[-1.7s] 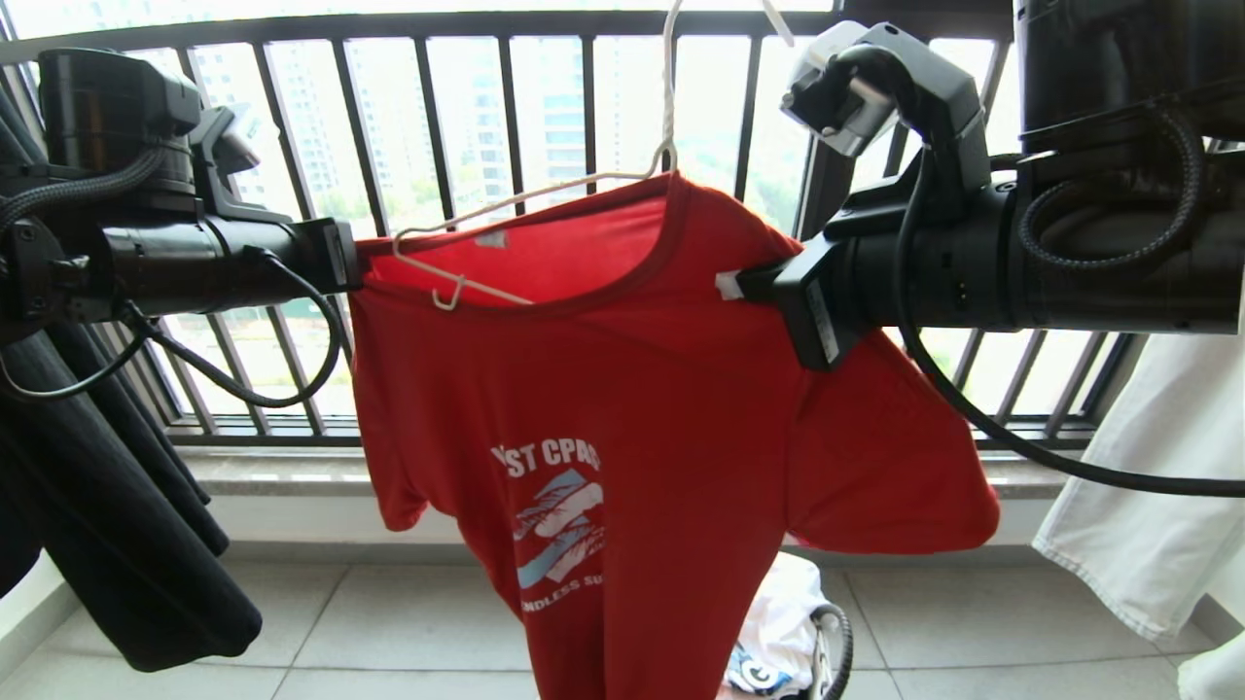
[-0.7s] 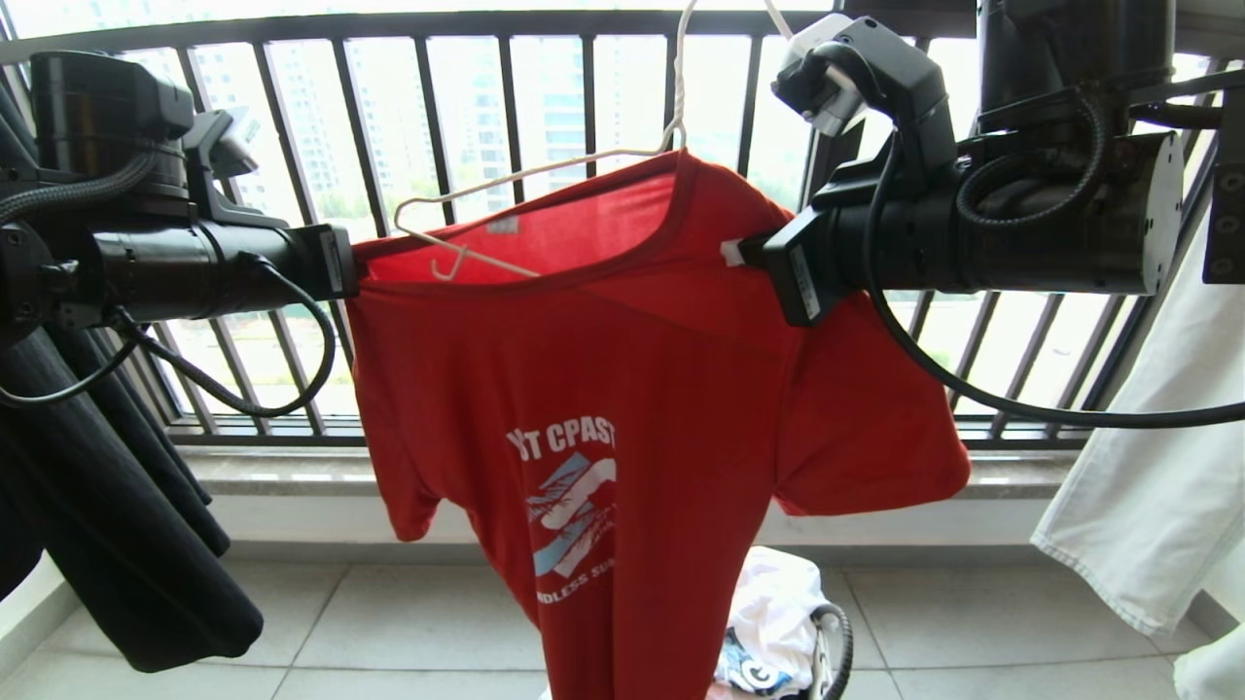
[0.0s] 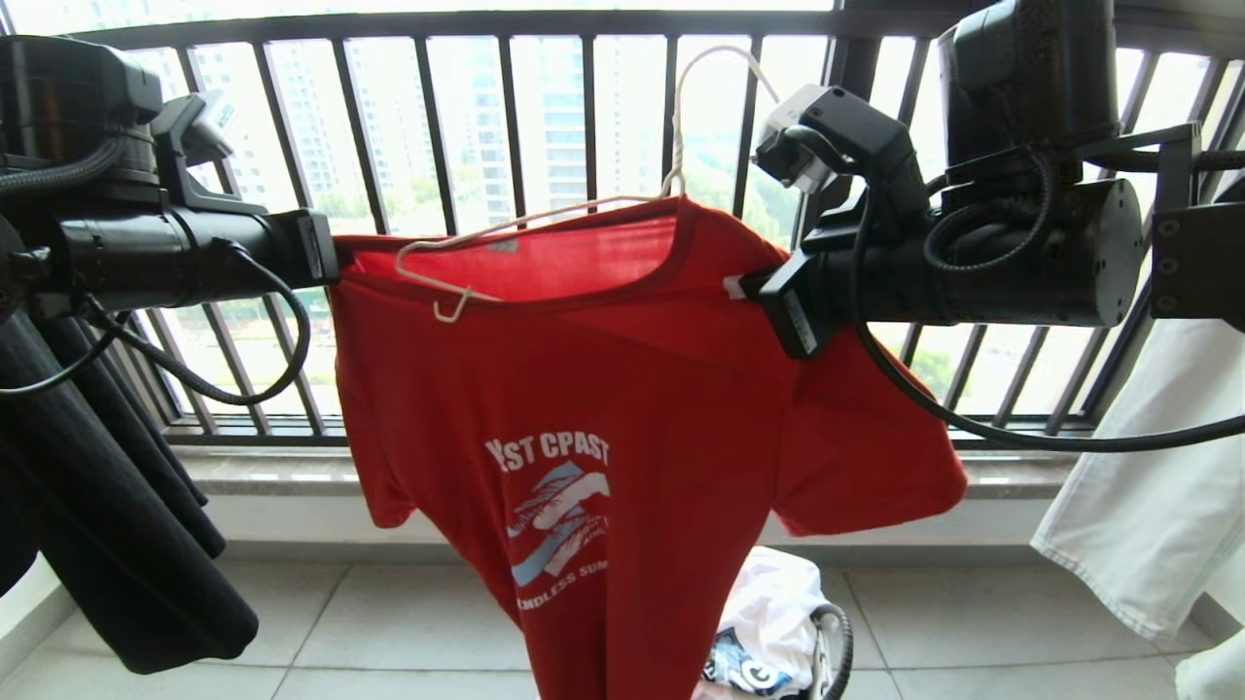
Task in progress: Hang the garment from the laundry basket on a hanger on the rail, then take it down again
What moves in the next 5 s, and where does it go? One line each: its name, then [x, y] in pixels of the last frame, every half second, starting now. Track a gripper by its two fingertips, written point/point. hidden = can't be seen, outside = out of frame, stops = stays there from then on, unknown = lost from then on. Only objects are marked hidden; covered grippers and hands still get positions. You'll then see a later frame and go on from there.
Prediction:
red printed T-shirt: [632, 426] [635, 420] [644, 395] [636, 393] [629, 391] [620, 390] [610, 398] [604, 406] [602, 411] [598, 415] [584, 417]
thin beige wire hanger: [634, 255] [635, 243] [646, 206] [642, 203] [639, 201] [634, 200] [627, 214] [621, 229] [617, 238] [608, 244] [585, 247]
robot's left gripper: [346, 258]/[350, 258] [344, 257]/[347, 256] [348, 270]/[351, 269] [349, 274]/[352, 273] [346, 271]/[350, 270] [336, 263]/[340, 262] [324, 256]/[328, 256] [326, 240]/[329, 239] [335, 237]/[338, 235] [330, 219]/[333, 216] [351, 218]/[354, 216]
robot's right gripper: [747, 279]/[752, 275] [752, 261]/[757, 256] [765, 222]/[770, 218] [767, 201]/[773, 197] [768, 200]/[774, 196] [760, 218]/[765, 213] [752, 237]/[758, 232] [745, 252]/[750, 247] [737, 262]/[743, 257] [735, 273]/[740, 268] [696, 266]/[701, 262]

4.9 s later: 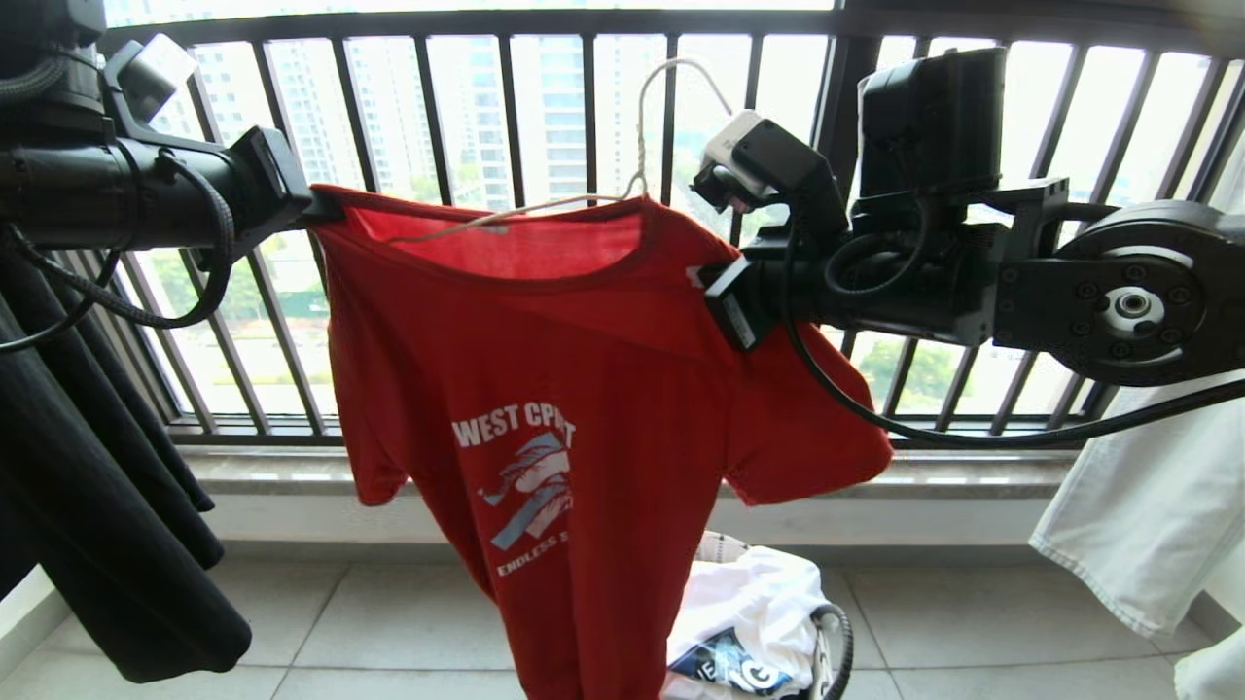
red printed T-shirt: [589, 416] [545, 417] [503, 402] [514, 381] [535, 382] [559, 389] [565, 396] [569, 392] [564, 391] [551, 403] [525, 441]
thin beige wire hanger: [591, 245] [546, 260] [521, 270] [536, 256] [546, 244] [556, 234] [558, 233] [558, 226] [555, 225] [538, 246] [506, 303]
robot's left gripper: [347, 217]/[350, 214] [359, 206]/[362, 204] [413, 142]/[416, 139] [516, 114]/[520, 113] [579, 132]/[584, 132] [576, 144]/[599, 145] [513, 173]/[589, 184] [435, 176]/[538, 200] [369, 167]/[428, 188] [354, 186]/[357, 189] [377, 259]/[379, 262]
robot's right gripper: [704, 268]/[709, 264] [628, 288]/[633, 284] [598, 286]/[604, 283] [607, 277]/[612, 275] [608, 285]/[613, 283] [605, 270]/[611, 268] [606, 269]/[611, 267] [611, 265]/[616, 262] [613, 261]/[618, 259] [594, 288]/[599, 286] [573, 352]/[576, 348]

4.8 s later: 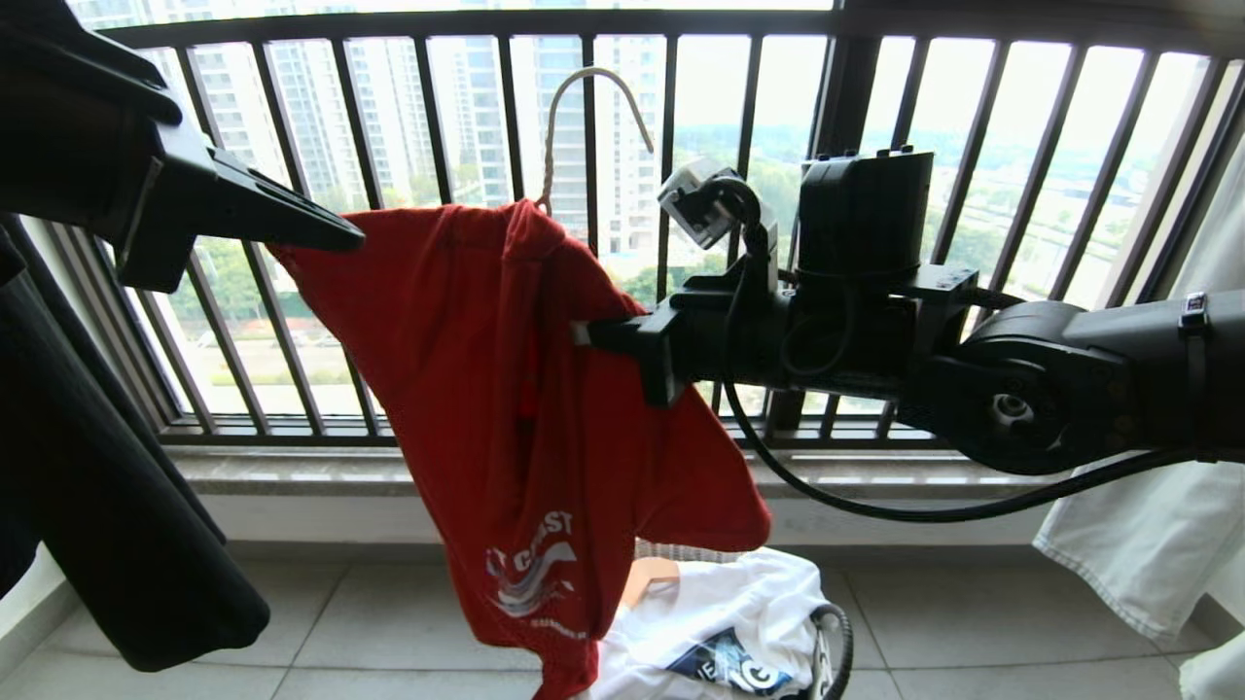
red printed T-shirt: [531, 422] [517, 469] [516, 490] [506, 503] [509, 497] [511, 493] [515, 487] [514, 484] [509, 483] [502, 479] [487, 479]
thin beige wire hanger: [512, 278] [497, 340] [494, 375] [489, 398] [493, 387] [495, 382] [502, 371] [505, 367] [504, 368] [500, 367] [490, 366]
robot's left gripper: [361, 232]/[363, 235] [372, 316]/[374, 319] [365, 312]/[371, 334] [387, 298]/[404, 366] [428, 319]/[449, 393] [452, 322]/[482, 391] [461, 332]/[493, 399] [470, 349]/[488, 385] [478, 366]/[480, 371] stops
robot's right gripper: [576, 324]/[580, 321] [580, 380]/[583, 376] [582, 412]/[584, 407] [588, 432]/[589, 426] [593, 423]/[594, 417] [593, 422]/[595, 416] [599, 412]/[601, 406] [603, 405]/[604, 400] [603, 400]/[605, 394] [598, 412]/[610, 373] [629, 359]/[660, 305]

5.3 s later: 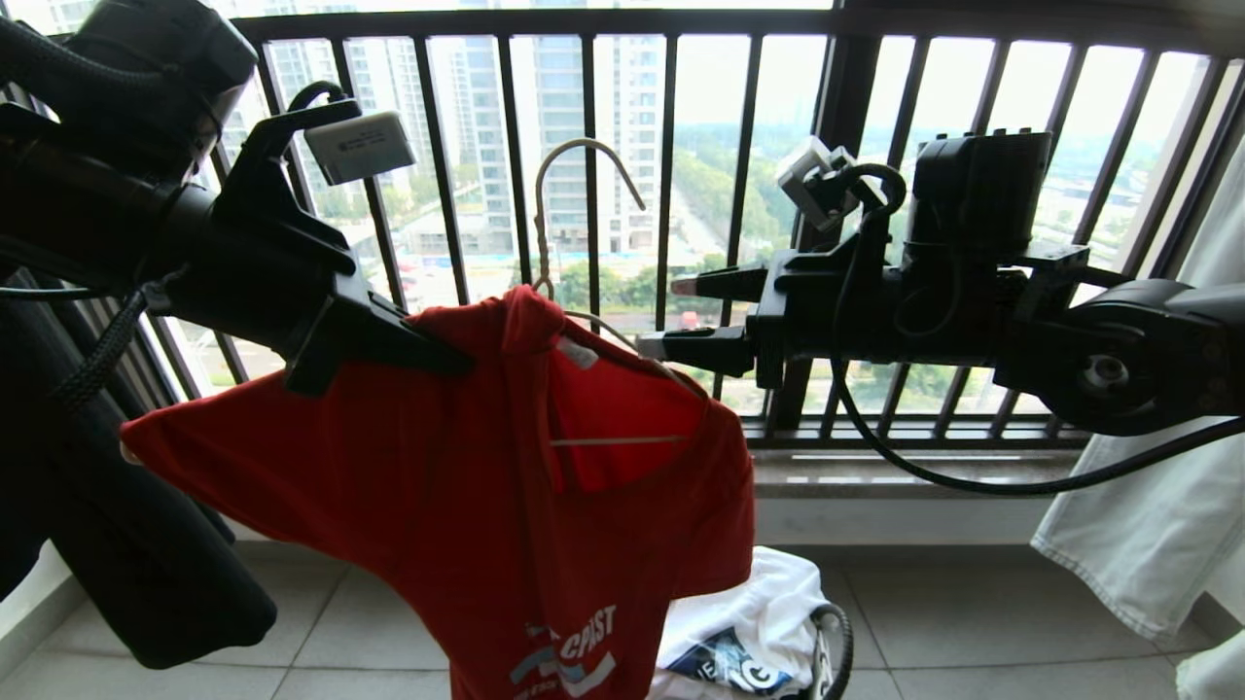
red printed T-shirt: [477, 480] [461, 463] [420, 435] [382, 412] [353, 395] [328, 381] [324, 382] [336, 391] [333, 393] [325, 397] [323, 389]
thin beige wire hanger: [482, 366] [463, 332] [412, 290] [357, 258] [310, 235] [276, 218] [280, 219] stops
robot's left gripper: [468, 354]/[471, 359] [464, 319]/[468, 323] [409, 281]/[413, 283] [342, 230]/[347, 230] [287, 201]/[291, 200] [268, 195]/[273, 193] [285, 198]/[290, 196] [299, 210]/[304, 208] stops
robot's right gripper: [641, 336]/[678, 281] [657, 287]/[691, 256] [681, 237]/[682, 236] [721, 185]/[723, 185] [794, 234]/[795, 234] [796, 235]/[798, 235] [791, 242]/[793, 242] [792, 255]/[793, 255] stops

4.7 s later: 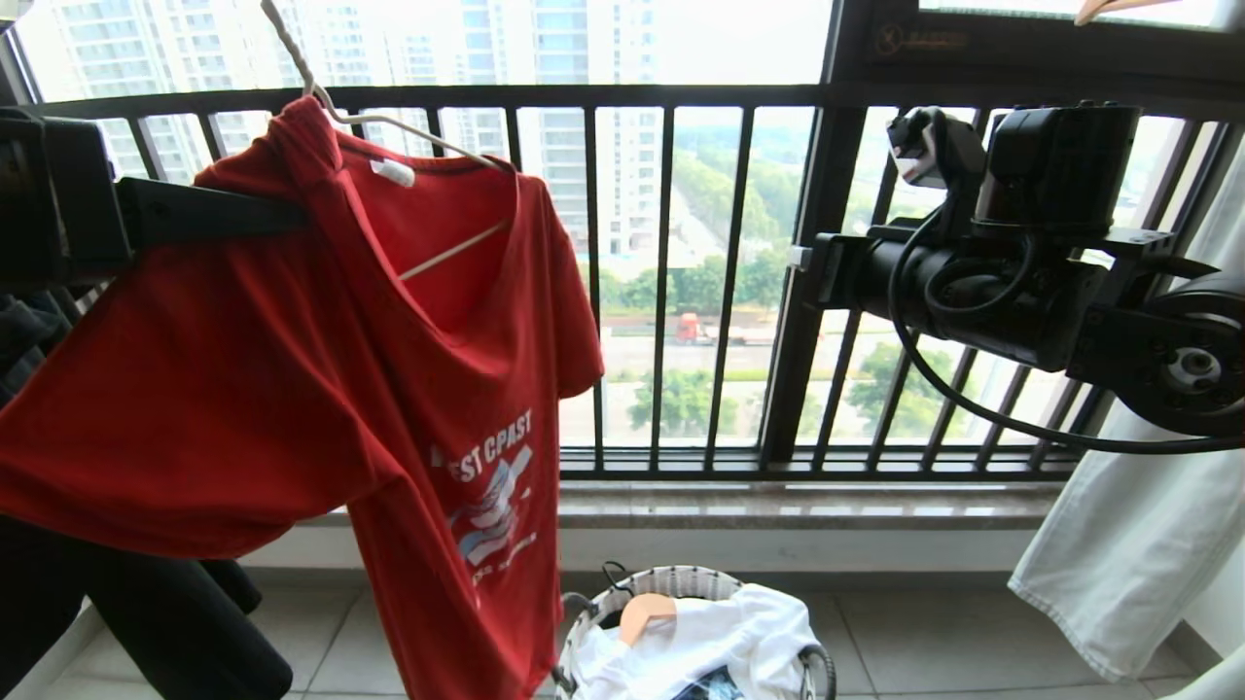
red printed T-shirt: [323, 399] [323, 384] [331, 372] [350, 366] [341, 371] [337, 372] [342, 374] [340, 375] [329, 381] [314, 401] [329, 410]
thin beige wire hanger: [288, 235] [282, 224] [282, 218] [284, 215] [274, 226] [267, 231] [267, 234] [267, 235] [266, 238] [270, 248] [309, 253]
robot's left gripper: [297, 215]/[302, 213] [295, 208]/[300, 206] [266, 183]/[269, 180] [257, 181]/[259, 178] [214, 192]/[214, 188] [196, 186]/[195, 182] [184, 199]/[183, 195] [182, 200]/[182, 196] [207, 208]/[209, 205] [244, 228]/[249, 226] [316, 242]/[323, 240]
robot's right gripper: [799, 254]/[801, 254] [800, 253]/[802, 253] [823, 243]/[825, 243] [899, 236]/[901, 236] [949, 223]/[951, 223] [956, 219]/[958, 219] [954, 225]/[956, 225] [955, 223]/[957, 223] [944, 230]/[946, 230] [931, 239]/[933, 239] [929, 241]/[931, 241]

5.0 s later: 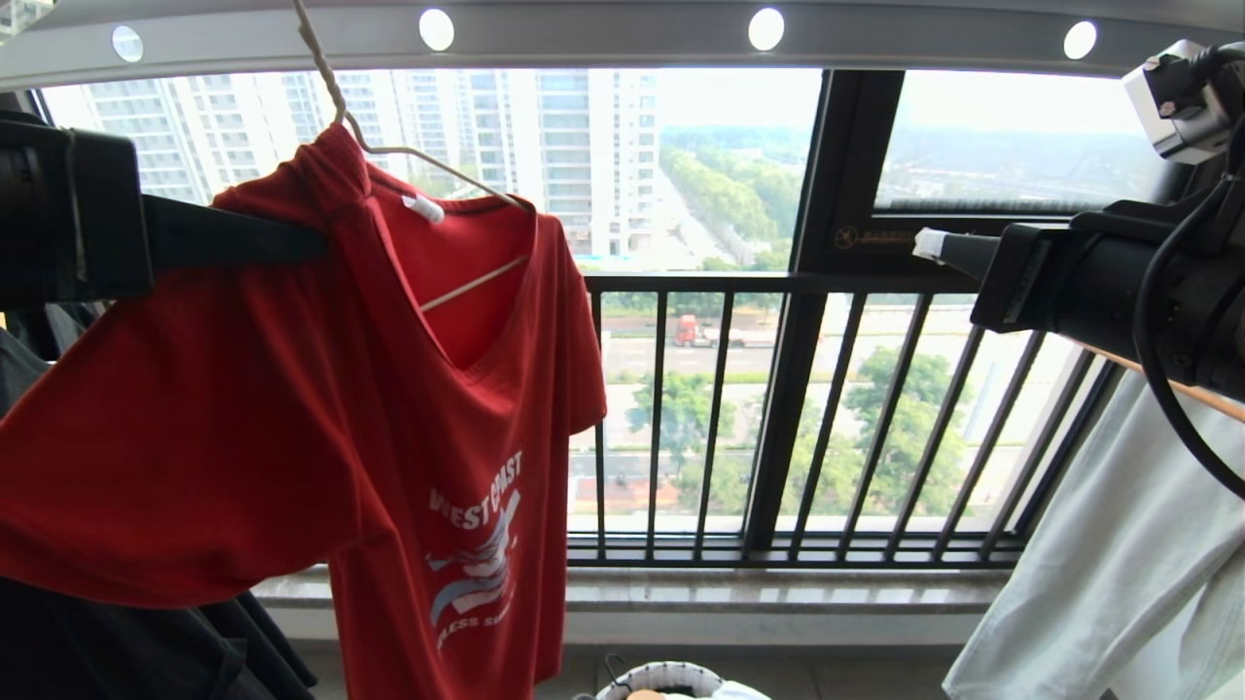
red printed T-shirt: [329, 410] [354, 417] [379, 424] [398, 432] [413, 441] stops
thin beige wire hanger: [309, 253] [336, 262] [362, 270] [381, 282] [400, 296] stops
robot's left gripper: [316, 242]/[323, 240] [352, 256]/[359, 255] [377, 255]/[384, 254] [393, 269]/[400, 269] [389, 276]/[413, 275] [361, 276]/[428, 275] [299, 286]/[383, 292] [123, 339]/[155, 354] [75, 607]/[77, 611] outside [173, 622]/[250, 682]
robot's right gripper: [929, 241]/[931, 241] [928, 241]/[931, 241] [929, 240]/[931, 240] [928, 241]/[929, 241] [928, 241]/[929, 241] [927, 240]/[929, 240] [924, 236]/[926, 236] [909, 236]/[911, 236] [905, 238]/[906, 238] [887, 253]/[889, 253] [881, 258]/[883, 258]

